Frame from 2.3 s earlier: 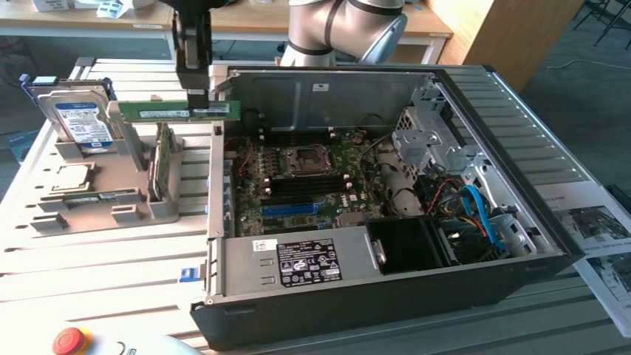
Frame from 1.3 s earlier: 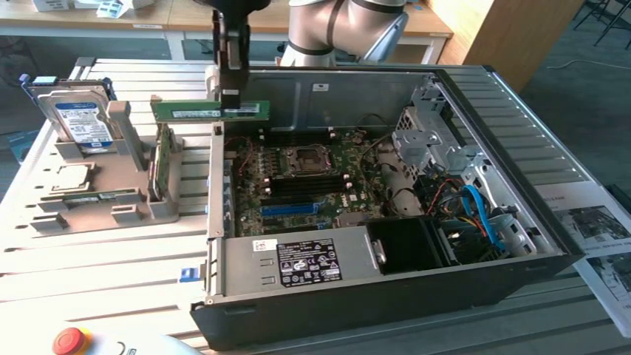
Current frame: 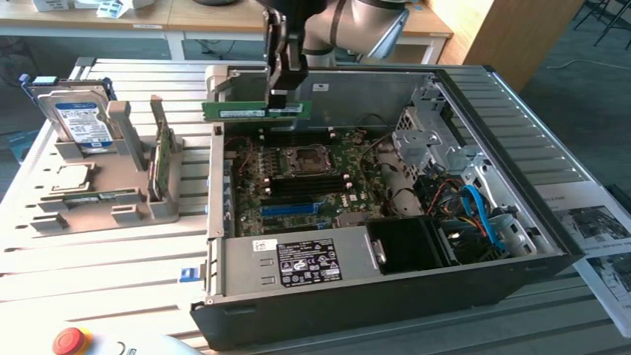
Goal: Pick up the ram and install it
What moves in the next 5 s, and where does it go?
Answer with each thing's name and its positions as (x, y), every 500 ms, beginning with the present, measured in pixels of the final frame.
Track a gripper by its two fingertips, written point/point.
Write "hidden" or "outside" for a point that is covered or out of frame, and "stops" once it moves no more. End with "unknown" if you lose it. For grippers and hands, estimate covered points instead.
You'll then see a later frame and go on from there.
green RAM stick: (257, 111) (269, 111) (285, 111) (301, 111) (315, 111) (330, 111) (331, 111) (331, 111) (331, 111) (330, 107) (329, 104)
gripper: (273, 107)/(273, 108) (288, 107)/(289, 108) (304, 107)/(304, 108) (319, 107)/(319, 108) (334, 107)/(335, 108) (346, 107)/(347, 108) (347, 107)/(348, 107) (347, 107)/(348, 107) (347, 106)/(347, 107) (345, 103)/(346, 104) (343, 98)/(344, 99)

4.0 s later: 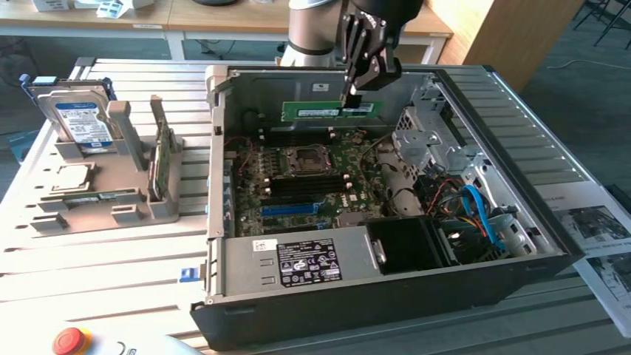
green RAM stick: (331, 111) (330, 107) (329, 104) (327, 100) (326, 96) (325, 95) (325, 95) (325, 95) (325, 99) (324, 104) (323, 108)
gripper: (347, 106)/(347, 107) (345, 103)/(346, 104) (343, 98)/(344, 99) (342, 94)/(342, 95) (340, 90)/(341, 91) (340, 90)/(340, 90) (340, 90)/(340, 90) (340, 90)/(340, 91) (339, 94)/(339, 95) (338, 99)/(338, 100) (337, 104)/(337, 105)

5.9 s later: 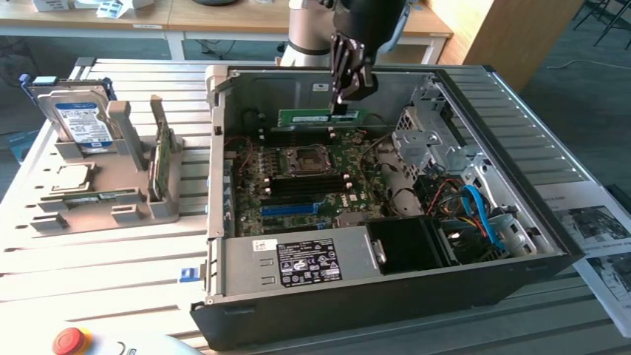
green RAM stick: (321, 117) (320, 122) (319, 127) (318, 131) (317, 135) (317, 139) (316, 143) (315, 146) (315, 149) (314, 153) (313, 156)
gripper: (335, 113)/(335, 114) (334, 118)/(334, 119) (333, 123)/(333, 123) (332, 127)/(332, 128) (331, 132)/(331, 132) (330, 136)/(330, 136) (329, 139)/(329, 140) (328, 142)/(328, 143) (327, 146)/(327, 147) (326, 150)/(326, 151) (324, 153)/(325, 154)

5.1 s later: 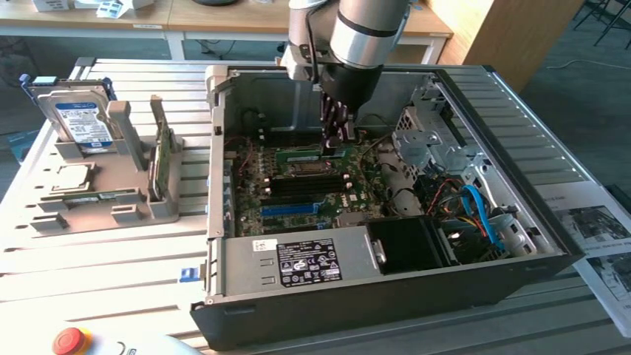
green RAM stick: (313, 157) (312, 160) (311, 164) (311, 166) (311, 167) (310, 167) (310, 168) (310, 169) stops
gripper: (324, 154)/(325, 154) (323, 157)/(324, 158) (322, 160)/(323, 161) (321, 163)/(322, 163) (321, 163)/(321, 164) (321, 163)/(321, 164) (321, 164)/(321, 165) (321, 165)/(321, 166) (320, 166)/(321, 167) stops

